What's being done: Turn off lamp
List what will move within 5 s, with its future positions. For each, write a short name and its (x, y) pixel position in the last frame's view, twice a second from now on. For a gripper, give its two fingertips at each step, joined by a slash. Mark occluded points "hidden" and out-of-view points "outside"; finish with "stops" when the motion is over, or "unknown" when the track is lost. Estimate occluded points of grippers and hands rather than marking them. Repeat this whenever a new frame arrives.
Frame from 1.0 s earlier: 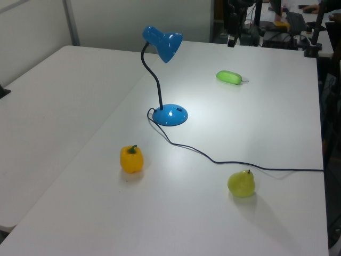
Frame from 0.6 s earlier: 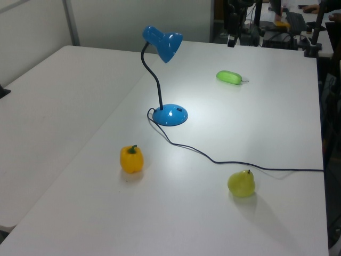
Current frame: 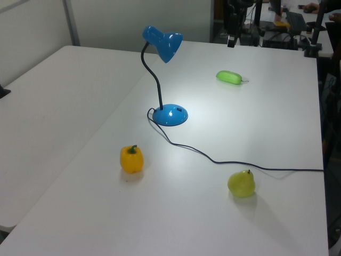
gripper: (237, 37)/(231, 46) (237, 38)/(231, 46) (234, 44)/(232, 47) (233, 48)/(233, 48) (233, 52)/(233, 52) (231, 71)/(231, 71) (219, 89)/(219, 89) (203, 96)/(203, 96) (190, 100)/(190, 100) (182, 102)/(182, 102) (180, 106)/(180, 106)

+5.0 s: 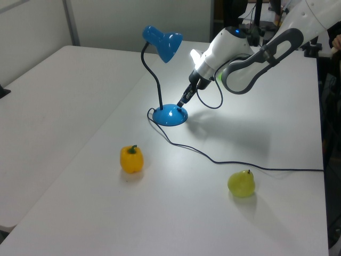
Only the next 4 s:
gripper: (179, 106)/(179, 106) (177, 106)/(177, 106) (177, 108)/(177, 108) (178, 108)/(178, 108) (183, 110)/(183, 110) (196, 114)/(196, 114) (227, 94)/(226, 101) (248, 55)/(244, 66) (257, 34)/(251, 42)

